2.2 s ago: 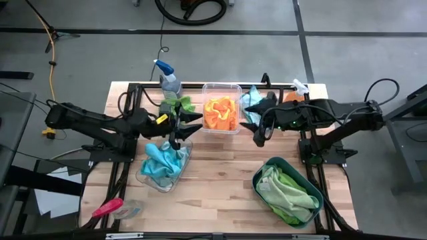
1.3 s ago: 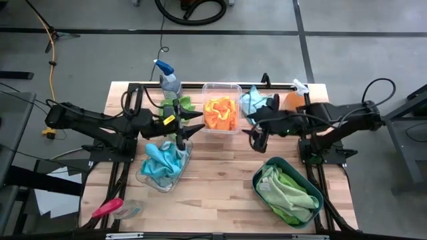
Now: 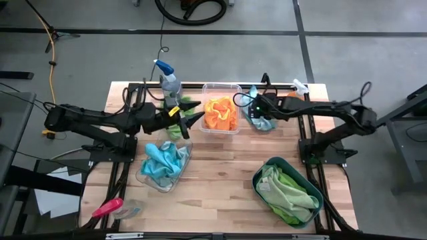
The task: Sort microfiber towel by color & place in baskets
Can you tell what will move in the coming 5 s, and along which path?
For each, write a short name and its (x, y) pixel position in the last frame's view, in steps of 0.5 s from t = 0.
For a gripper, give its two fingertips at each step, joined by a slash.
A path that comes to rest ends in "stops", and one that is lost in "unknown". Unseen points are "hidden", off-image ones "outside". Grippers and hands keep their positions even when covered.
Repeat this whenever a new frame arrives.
light blue towel: (258, 108) (257, 107) (257, 107) (259, 98) (255, 92) (224, 112) (218, 121) (211, 130) (210, 132) (214, 125) (214, 121)
robot's left gripper: (201, 103)/(205, 112) (203, 105)/(205, 114) (203, 102)/(205, 110) (203, 98)/(205, 106) (201, 87)/(204, 98) (204, 94)/(206, 105) (207, 102)/(202, 113) (210, 97)/(202, 107) (211, 110)/(200, 118) (217, 114)/(207, 122) (222, 115)/(213, 124)
robot's right gripper: (256, 112)/(266, 113) (255, 116)/(265, 117) (261, 117)/(261, 117) (268, 91)/(268, 91) (260, 75)/(260, 75) (219, 105)/(219, 105) (220, 106)/(220, 106) (216, 115)/(216, 115) (211, 105)/(211, 105) (210, 95)/(210, 95) (202, 97)/(202, 97)

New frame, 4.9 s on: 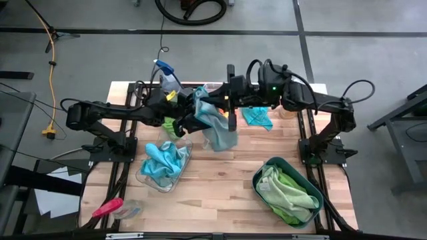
light blue towel: (216, 121) (210, 117) (195, 106) (179, 113) (177, 140) (177, 151) (170, 159) (168, 162) (169, 162) (169, 160) (169, 158)
robot's left gripper: (223, 117)/(213, 125) (220, 107)/(219, 108) (216, 99)/(216, 99) (184, 96)/(184, 96) (180, 137)/(180, 137) (185, 145)/(185, 145) (173, 156)/(173, 156) (173, 163)/(173, 163) (174, 161)/(173, 165) (169, 150)/(165, 161) (193, 106)/(194, 118)
robot's right gripper: (201, 98)/(201, 98) (203, 103)/(203, 102) (222, 89)/(228, 74) (242, 87)/(251, 70) (241, 82)/(251, 67) (242, 84)/(252, 69) (242, 85)/(252, 70) (243, 86)/(253, 71) (243, 86)/(253, 71) (243, 87)/(253, 72) (247, 94)/(257, 80)

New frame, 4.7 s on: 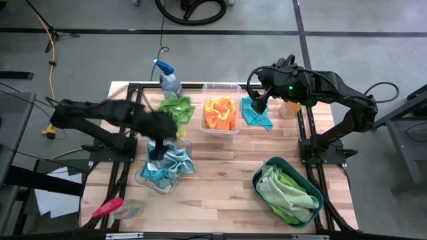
teal towel: (256, 113) (256, 113) (256, 113) (256, 113) (256, 113) (256, 113) (256, 113) (256, 113) (258, 116) (255, 119) (242, 115)
robot's left gripper: (176, 139)/(174, 151) (198, 102)/(199, 113) (202, 111)/(202, 121) (202, 110)/(202, 122) (202, 111)/(202, 122) (202, 109)/(202, 120) (202, 110)/(202, 121) (202, 110)/(202, 121) (202, 111)/(202, 121) (196, 109)/(196, 119) (188, 98)/(190, 109)
robot's right gripper: (245, 89)/(255, 74) (246, 100)/(254, 85) (227, 122)/(231, 108) (224, 120)/(227, 106) (226, 117)/(233, 104) (253, 120)/(265, 114) (255, 112)/(267, 112) (252, 111)/(264, 114) (256, 119)/(266, 120) (269, 130)/(270, 130) (265, 112)/(265, 112)

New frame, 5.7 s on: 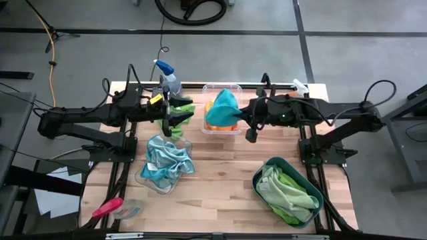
teal towel: (223, 110) (223, 110) (223, 106) (220, 111) (217, 115) (214, 115) (190, 112) (172, 137) (168, 159) (169, 163) (170, 165)
robot's left gripper: (193, 102)/(194, 113) (194, 105)/(195, 116) (200, 110)/(201, 121) (209, 107)/(211, 118) (213, 112)/(214, 124) (213, 118)/(213, 119) (184, 105)/(184, 105) (170, 144)/(170, 144) (166, 156)/(166, 156) (172, 165)/(172, 165) (178, 168)/(178, 170)
robot's right gripper: (234, 113)/(234, 113) (233, 113)/(233, 113) (233, 110)/(233, 109) (222, 112)/(222, 112) (217, 122)/(217, 121) (216, 122)/(217, 118) (231, 109)/(239, 94) (236, 110)/(243, 95) (238, 107)/(247, 94) stops

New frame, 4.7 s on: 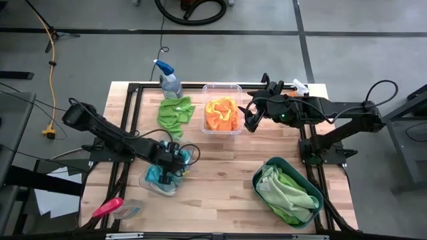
robot's left gripper: (175, 168)/(175, 168) (178, 167)/(177, 171) (174, 161)/(172, 171) (180, 133)/(180, 144) (195, 102)/(196, 112) (203, 110)/(203, 119) (203, 109)/(203, 120) (203, 109)/(203, 120) (195, 105)/(197, 114) (165, 116)/(172, 120) (156, 113)/(164, 114)
robot's right gripper: (239, 107)/(247, 94) (239, 107)/(248, 94) (239, 107)/(248, 94) (237, 106)/(246, 93) (234, 114)/(241, 100) (228, 117)/(233, 102) (219, 125)/(223, 112) (219, 125)/(221, 111) (220, 127)/(222, 113) (220, 126)/(223, 112) (220, 123)/(224, 110)

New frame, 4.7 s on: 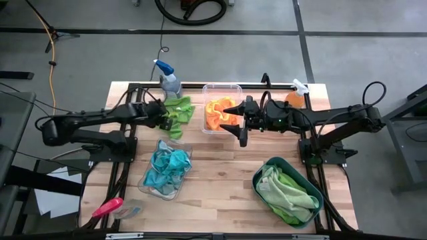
green towel: (175, 115) (176, 115) (175, 115) (169, 114) (168, 83) (193, 98) (207, 109) (207, 110) (209, 115) (210, 117) (216, 115)
robot's left gripper: (157, 122)/(165, 123) (158, 112)/(166, 113) (160, 117)/(167, 118) (161, 111)/(161, 111) (156, 80)/(156, 80) (187, 98)/(187, 98) (198, 107)/(198, 107) (207, 112)/(207, 112) (209, 112)/(209, 112) (209, 111)/(209, 113) (188, 98)/(190, 105)
robot's right gripper: (220, 125)/(223, 112) (220, 123)/(224, 110) (220, 123)/(224, 110) (220, 123)/(225, 112) (220, 122)/(224, 110) (219, 118)/(223, 104) (213, 119)/(217, 104) (205, 123)/(209, 107) (206, 123)/(209, 108) (208, 117)/(209, 115) (221, 109)/(221, 109)

